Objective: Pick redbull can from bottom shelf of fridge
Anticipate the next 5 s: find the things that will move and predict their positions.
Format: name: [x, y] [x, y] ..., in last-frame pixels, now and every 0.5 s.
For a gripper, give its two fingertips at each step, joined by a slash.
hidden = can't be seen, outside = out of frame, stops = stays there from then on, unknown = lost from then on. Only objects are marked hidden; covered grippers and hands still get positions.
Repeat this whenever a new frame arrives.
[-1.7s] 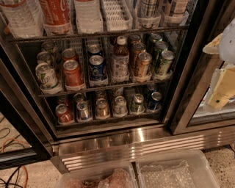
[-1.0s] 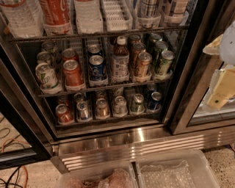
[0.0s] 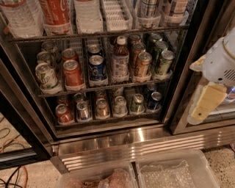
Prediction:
robot gripper: [190, 122]/[190, 67] [170, 143]/[171, 93] [155, 155]/[159, 107] [144, 163]/[149, 115] [129, 169]/[139, 123] [115, 171]/[131, 126] [108, 166]/[128, 122] [104, 163]/[126, 120] [96, 157]/[120, 119] [87, 153]/[113, 118] [82, 150]/[108, 116]

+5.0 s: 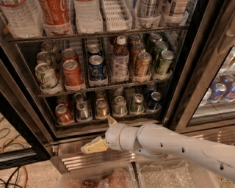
robot gripper: [82, 150]/[108, 116] [74, 154]/[102, 121] [67, 158]/[95, 126] [56, 166]/[85, 132] [52, 166]/[83, 133] [53, 165]/[84, 132] [54, 160]/[88, 131] [56, 154]/[92, 129] [59, 148]/[96, 126] [60, 144]/[96, 124] [61, 141]/[96, 121]

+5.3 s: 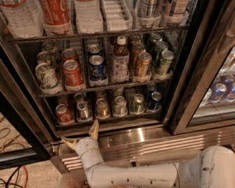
silver and blue Red Bull can: [84, 110] [84, 110] [84, 110] [83, 110] [83, 110] [84, 110] [84, 110] [84, 110] [83, 110] [86, 114] [89, 118]
robot gripper: [62, 138]/[97, 120] [64, 133]/[97, 117] [66, 127]/[95, 115] [71, 121]/[94, 112] [76, 115]/[94, 109] [77, 112]/[93, 106] [77, 112]/[91, 106] [76, 112]/[90, 106] [75, 112]/[89, 105] [79, 116]/[93, 109] [82, 121]/[96, 113]

